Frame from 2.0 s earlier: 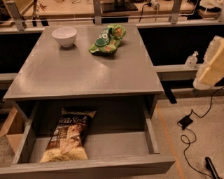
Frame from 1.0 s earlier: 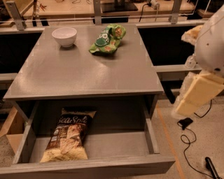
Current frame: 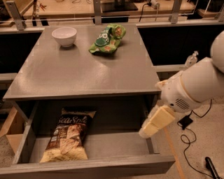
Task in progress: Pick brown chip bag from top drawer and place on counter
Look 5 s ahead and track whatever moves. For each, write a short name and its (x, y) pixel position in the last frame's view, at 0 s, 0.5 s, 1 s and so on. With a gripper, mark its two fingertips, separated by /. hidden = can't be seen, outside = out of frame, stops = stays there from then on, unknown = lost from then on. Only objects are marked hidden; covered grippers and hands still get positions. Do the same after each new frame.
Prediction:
robot gripper: (142, 134)/(156, 85) (132, 135)/(151, 90) (126, 135)/(148, 92) (117, 137)/(143, 98) (108, 142)/(135, 104) (97, 144)/(124, 107) (89, 143)/(117, 107) (83, 142)/(112, 107) (67, 146)/(99, 112) (50, 150)/(85, 116) (48, 146)/(84, 116)

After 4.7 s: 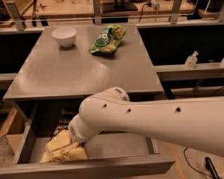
brown chip bag: (69, 136) (69, 136) (69, 136) (70, 136) (70, 136) (67, 137) (65, 138) (58, 146) (53, 150) (53, 146) (57, 140)
gray wooden drawer: (89, 135) (89, 135) (89, 135) (89, 135) (89, 135) (89, 135) (89, 135) (89, 139) (89, 142) stops
robot gripper: (47, 148)/(83, 116) (49, 144)/(85, 115) (52, 143)/(85, 118) (57, 143)/(84, 121) (61, 143)/(83, 124) (60, 143)/(78, 129) (59, 143)/(72, 133) (52, 151)/(64, 142) (48, 155)/(60, 145) (49, 148)/(61, 138) (53, 139)/(64, 131)

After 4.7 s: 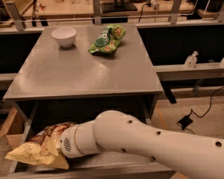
brown chip bag: (53, 145) (58, 137) (64, 129) (71, 122) (85, 115) (102, 108) (120, 104) (130, 96) (131, 85) (129, 76) (124, 71)
robot gripper: (49, 145)/(61, 136) (55, 137)/(66, 129) (60, 128)/(71, 121) (68, 121)/(78, 114) (81, 112)/(91, 106) (97, 104)/(106, 98) (114, 99)/(123, 93) (123, 91)/(132, 85) (125, 79)/(134, 74) (124, 69)/(133, 65) (119, 64)/(127, 60)

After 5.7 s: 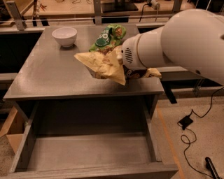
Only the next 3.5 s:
brown chip bag: (117, 65) (114, 63) (113, 62) (115, 61) (121, 59) (126, 58) (126, 61) (125, 63)
robot gripper: (112, 57)/(120, 54) (109, 57)/(117, 53) (107, 57)/(116, 53) (103, 57)/(117, 51) (91, 60)/(122, 46) (84, 64)/(125, 44) (90, 70)/(129, 48) (98, 77)/(135, 53)

